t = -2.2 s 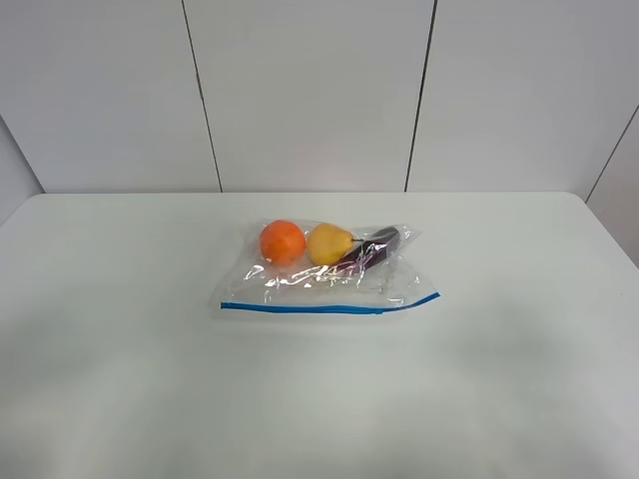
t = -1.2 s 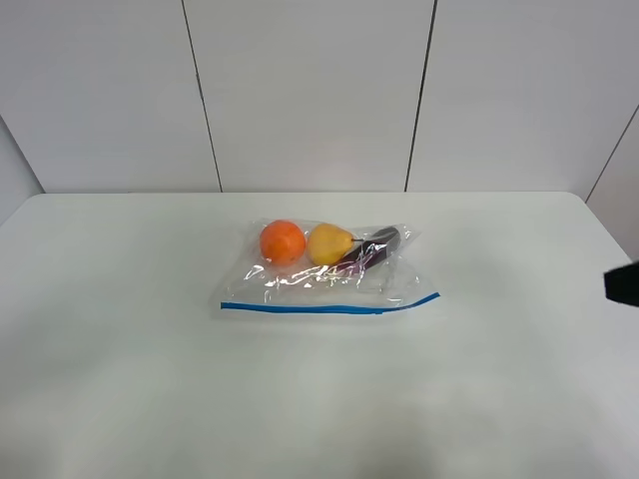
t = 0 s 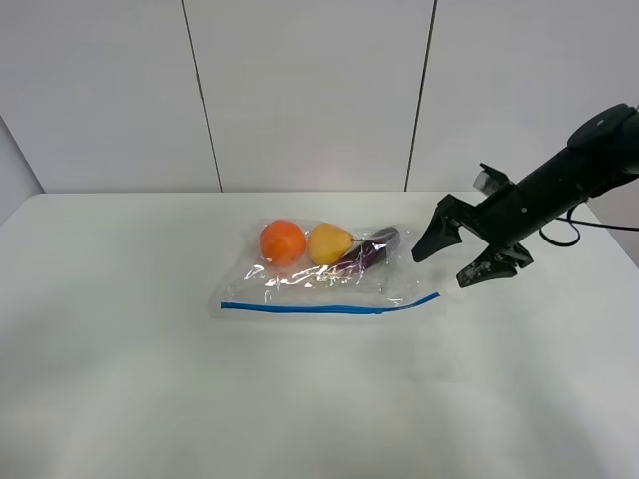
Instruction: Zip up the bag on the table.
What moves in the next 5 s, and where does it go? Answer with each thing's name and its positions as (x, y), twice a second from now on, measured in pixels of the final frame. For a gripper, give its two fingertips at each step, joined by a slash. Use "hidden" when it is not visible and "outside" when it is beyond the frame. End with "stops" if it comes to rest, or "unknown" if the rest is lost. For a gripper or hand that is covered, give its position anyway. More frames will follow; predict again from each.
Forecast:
clear zip bag with blue zipper and toy produce: (327, 269) (327, 269) (327, 269) (323, 265) (323, 267) (323, 269) (323, 269) (319, 264) (316, 258) (305, 233) (305, 224)
right gripper: (415, 259)/(460, 284) (388, 285)/(425, 314) (380, 291)/(404, 308) (385, 286)/(401, 298) (388, 293)/(407, 307) (388, 298)/(413, 314) (396, 297)/(417, 309) (397, 292)/(410, 300) (397, 287)/(402, 291) (383, 239)/(387, 244) (377, 220)/(381, 226)

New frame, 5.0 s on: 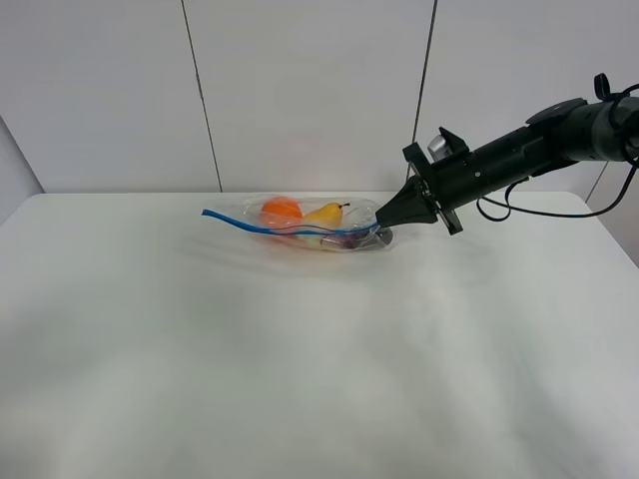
left gripper: outside outside outside outside outside (184, 117)/(210, 211) (307, 157)/(316, 237) (331, 175)/(338, 246) (354, 204)/(355, 258) (359, 227)/(358, 251) (347, 219)/(349, 243)

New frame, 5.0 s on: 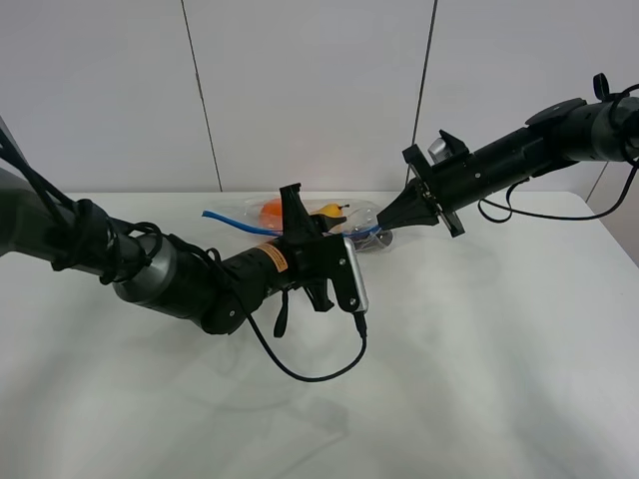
left gripper: (346, 219)/(348, 243) (352, 229)/(353, 238) (328, 217)/(328, 223) (291, 199)/(291, 205) (246, 183)/(246, 189) (216, 174)/(219, 182) (192, 170)/(203, 187) (168, 167)/(188, 193) (160, 185)/(180, 201) (153, 215)/(175, 212) (100, 234)/(158, 236)

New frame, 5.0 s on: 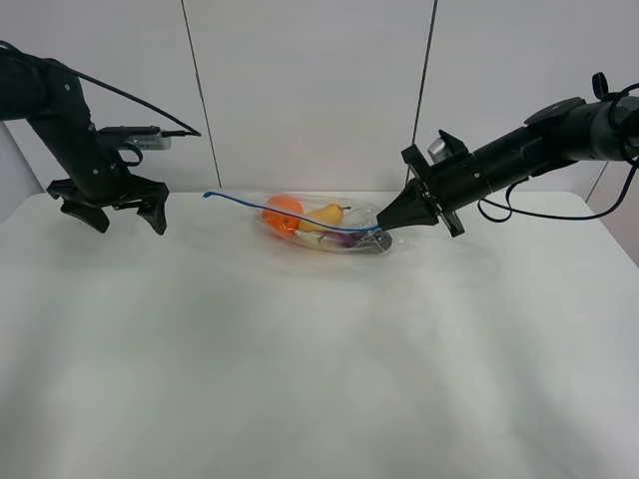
clear zip bag with blue zipper and toy produce: (310, 222) (310, 222) (309, 222) (309, 222) (309, 223) (306, 246) (304, 270) stops
left gripper: (103, 232)/(161, 234) (69, 260)/(132, 257) outside outside outside outside outside outside outside outside outside
right gripper: (378, 223)/(382, 229) (378, 223)/(382, 229) (379, 223)/(383, 229) (379, 223)/(383, 229) (379, 224)/(383, 230) (400, 235)/(429, 243) (439, 248)/(496, 255) (505, 280)/(576, 278) (558, 355)/(627, 353) (586, 405)/(637, 405) outside

